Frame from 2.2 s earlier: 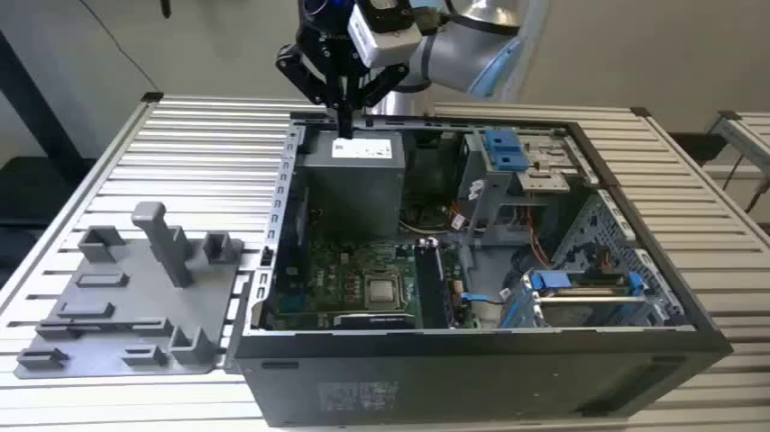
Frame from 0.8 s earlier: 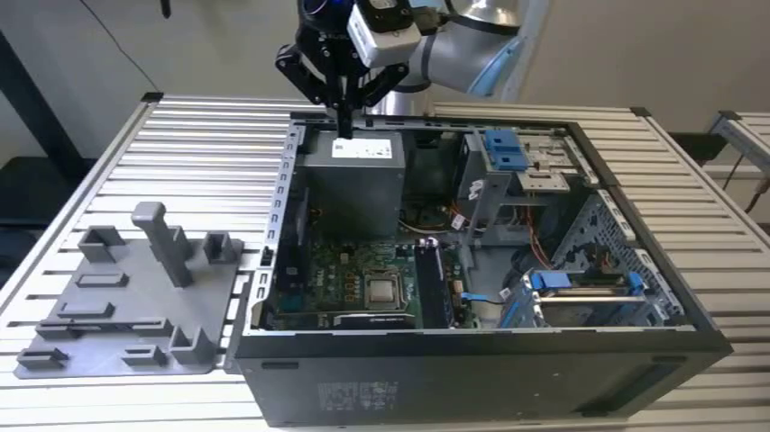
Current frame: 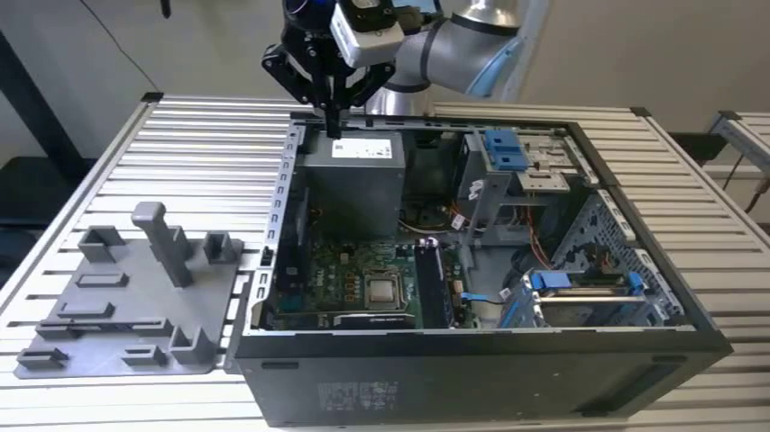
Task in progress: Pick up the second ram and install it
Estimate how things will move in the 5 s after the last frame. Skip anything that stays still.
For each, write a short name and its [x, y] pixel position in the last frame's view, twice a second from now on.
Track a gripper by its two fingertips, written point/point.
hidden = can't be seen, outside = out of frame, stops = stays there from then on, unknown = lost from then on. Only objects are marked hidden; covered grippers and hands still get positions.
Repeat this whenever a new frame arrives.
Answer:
gripper: [335, 133]/[334, 133] [328, 133]/[327, 133] [319, 133]/[319, 133] [310, 133]/[310, 133] [300, 133]/[300, 133] [289, 133]/[289, 133] [277, 133]/[277, 133] [267, 133]/[266, 133] [257, 133]/[256, 133] [242, 133]/[242, 133] [232, 133]/[232, 133]

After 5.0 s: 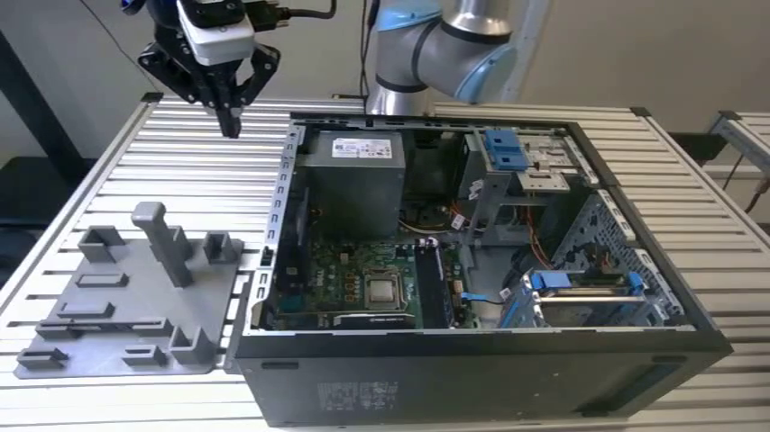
gripper: [232, 133]/[232, 133] [221, 133]/[221, 133] [209, 133]/[208, 133] [195, 133]/[194, 133] [181, 133]/[180, 133] [166, 133]/[166, 133] [152, 133]/[151, 133] [138, 133]/[137, 133] [124, 133]/[123, 133] [109, 133]/[109, 133] [97, 133]/[97, 133]

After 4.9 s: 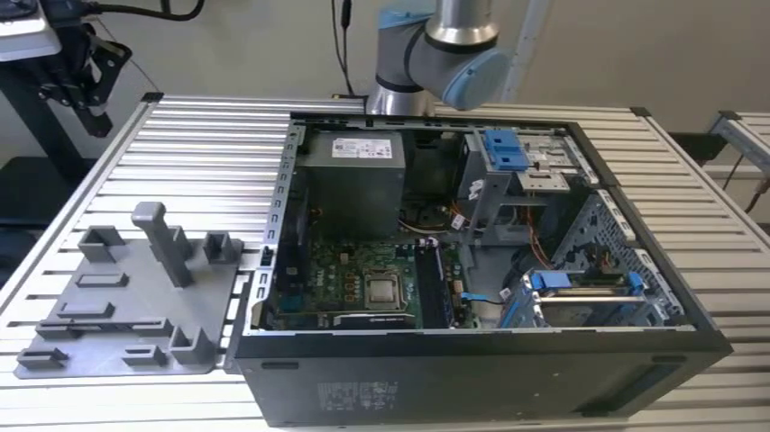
gripper: [100, 133]/[99, 133] [94, 133]/[93, 133] [94, 133]/[93, 133] [92, 136]/[91, 136] [88, 143]/[87, 142] [83, 151]/[83, 151] [79, 160]/[78, 160] [74, 165]/[74, 165] [70, 170]/[69, 170] [65, 175]/[64, 175] [61, 183]/[60, 183]

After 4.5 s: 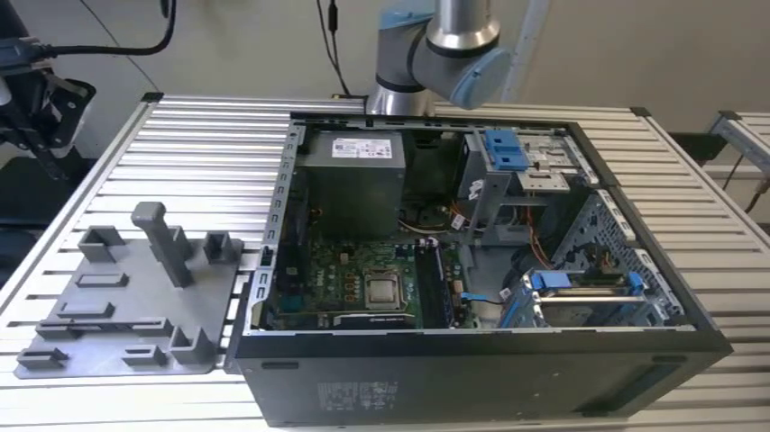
gripper: [65, 175]/[64, 175] [61, 183]/[60, 183] [54, 192]/[54, 192] [47, 200]/[46, 200] [39, 209]/[38, 209] [36, 214]/[35, 214] stops

